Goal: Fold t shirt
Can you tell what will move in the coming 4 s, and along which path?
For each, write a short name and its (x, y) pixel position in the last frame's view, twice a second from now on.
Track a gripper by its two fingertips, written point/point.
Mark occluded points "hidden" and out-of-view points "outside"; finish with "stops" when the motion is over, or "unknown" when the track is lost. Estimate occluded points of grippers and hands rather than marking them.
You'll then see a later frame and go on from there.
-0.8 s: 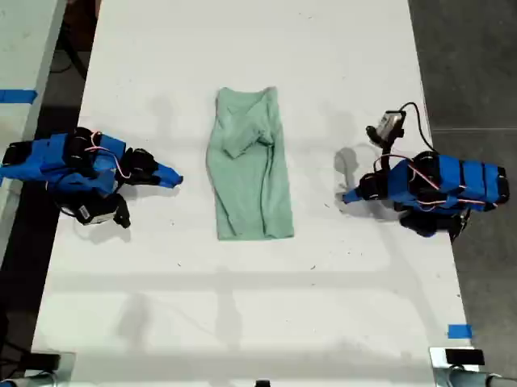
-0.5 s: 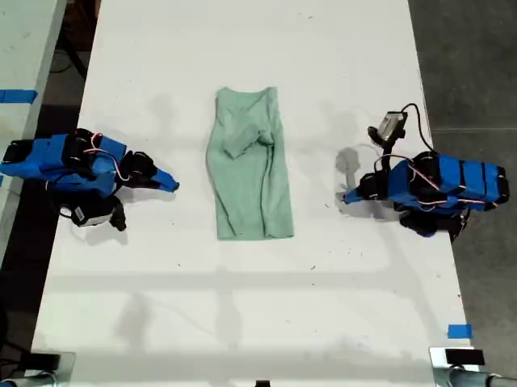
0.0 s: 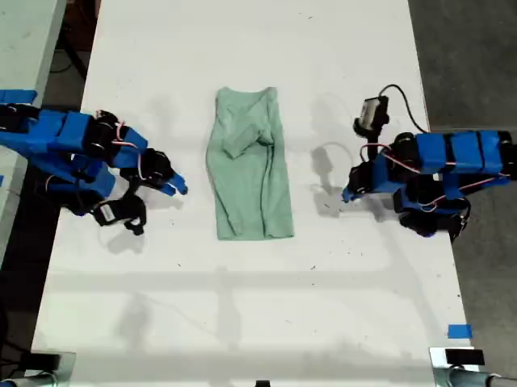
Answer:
green t-shirt: (250, 165) (250, 165) (248, 164) (247, 163) (243, 143) (238, 124) stops
robot's left gripper: (172, 194)/(177, 194) (216, 217)/(235, 221) (218, 224)/(221, 225) (218, 221)/(218, 221) (218, 146)/(219, 146) (200, 102)/(209, 101) (199, 84)/(210, 82) (174, 107)/(177, 105) (152, 194)/(152, 194)
robot's right gripper: (355, 197)/(352, 197) (307, 203)/(283, 209) (297, 213)/(293, 214) (287, 205)/(285, 206) (283, 133)/(281, 133) (284, 100)/(277, 101) (297, 93)/(272, 95) (344, 136)/(329, 134) (366, 207)/(359, 206)

